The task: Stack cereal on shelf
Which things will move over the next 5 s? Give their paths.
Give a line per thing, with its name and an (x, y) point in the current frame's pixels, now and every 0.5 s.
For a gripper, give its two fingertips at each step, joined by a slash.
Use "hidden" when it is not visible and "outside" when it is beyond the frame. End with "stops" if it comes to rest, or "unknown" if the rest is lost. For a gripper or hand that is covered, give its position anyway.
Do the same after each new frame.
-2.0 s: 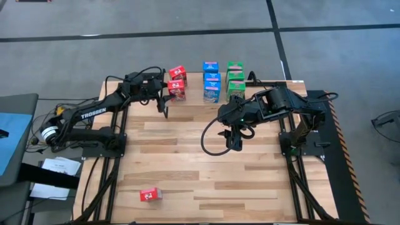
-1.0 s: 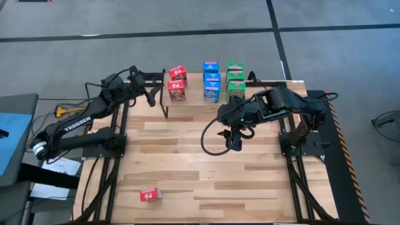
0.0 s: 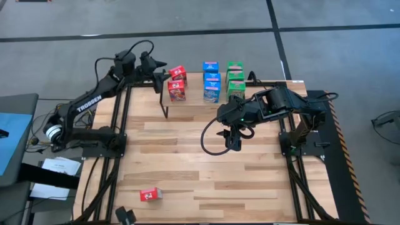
robot's left gripper: (167, 64)/(172, 74) (170, 64)/(174, 73) (170, 67)/(175, 76) (172, 67)/(176, 76) (171, 66)/(175, 75) (170, 66)/(173, 76) (168, 64)/(171, 74) (167, 65)/(171, 75) (165, 63)/(169, 73) (170, 74)/(172, 86) (174, 95)/(175, 107)

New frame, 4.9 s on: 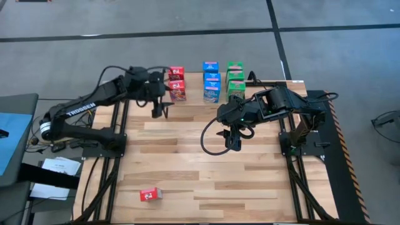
robot's left gripper: (173, 90)/(175, 103) (176, 100)/(177, 112) (178, 100)/(180, 112) (180, 99)/(182, 110) (178, 95)/(180, 106) (180, 99)/(182, 110) (187, 100)/(189, 111) (187, 96)/(190, 107) (188, 98)/(191, 109) (189, 96)/(191, 108) (183, 94)/(188, 104)

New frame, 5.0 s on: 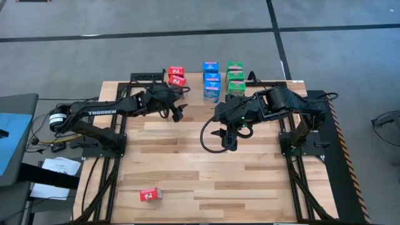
robot's left gripper: (183, 94)/(188, 104) (182, 92)/(189, 101) (181, 94)/(188, 103) (181, 96)/(186, 107) (167, 89)/(173, 100) (156, 86)/(163, 97) (154, 89)/(161, 100) stops
robot's right gripper: (212, 134)/(213, 121) (212, 134)/(213, 121) (212, 134)/(213, 121) (212, 134)/(213, 121) (211, 134)/(213, 120) (211, 134)/(213, 120) (209, 132)/(210, 118) (186, 115)/(187, 100) (180, 72)/(185, 59) (178, 77)/(184, 67) (184, 92)/(188, 82)

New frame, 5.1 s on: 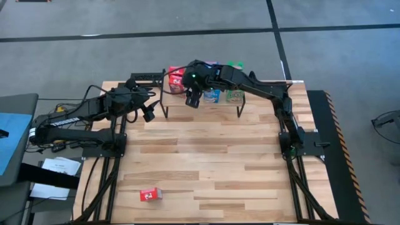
robot's left gripper: (153, 88)/(160, 100) (156, 89)/(162, 100) (164, 84)/(169, 96) (165, 83)/(169, 94) (170, 84)/(174, 95) (170, 84)/(174, 95) (170, 85)/(175, 96) (172, 88)/(175, 99) (170, 87)/(174, 98) (167, 86)/(171, 98) (165, 87)/(169, 98)
robot's right gripper: (185, 92)/(188, 82) (184, 88)/(188, 78) (186, 83)/(190, 73) (187, 82)/(190, 72) (188, 83)/(192, 73) (186, 87)/(190, 77) (184, 84)/(189, 74) (187, 83)/(191, 73) (187, 83)/(191, 73) (187, 84)/(191, 74) (190, 86)/(194, 76)

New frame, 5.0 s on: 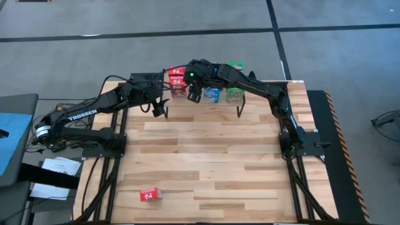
robot's left gripper: (165, 87)/(169, 98) (161, 92)/(165, 104) (155, 101)/(158, 113) (157, 118)/(158, 129) (155, 139)/(154, 149) (152, 151)/(149, 162) (152, 167)/(148, 178) (149, 176)/(148, 189) (148, 181)/(148, 194) (149, 185)/(149, 198) (148, 186)/(149, 200)
robot's right gripper: (190, 86)/(194, 76) (193, 91)/(196, 80) (192, 105)/(196, 94) (190, 124)/(192, 112) (190, 137)/(191, 124) (190, 145)/(191, 132) stops

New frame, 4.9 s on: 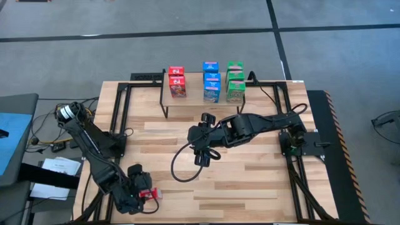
red cereal box: (151, 194) (151, 194) (151, 194) (151, 194) (151, 194) (153, 188) (158, 157) (165, 125) (170, 103) (175, 98) (176, 95)
robot's left gripper: (148, 186)/(149, 200) (150, 189)/(150, 203) (151, 187)/(152, 201) (150, 186)/(151, 199) (150, 189)/(150, 197) (152, 187)/(151, 197) (158, 151)/(157, 160) (165, 115)/(164, 124) (172, 95)/(172, 103) (177, 94)/(176, 102) (177, 91)/(176, 99)
robot's right gripper: (190, 147)/(193, 134) (190, 147)/(193, 134) (190, 147)/(193, 134) (190, 147)/(193, 134) (190, 147)/(193, 134) (190, 145)/(193, 132) (192, 144)/(194, 132) (204, 125)/(206, 113) (214, 118)/(217, 106) stops

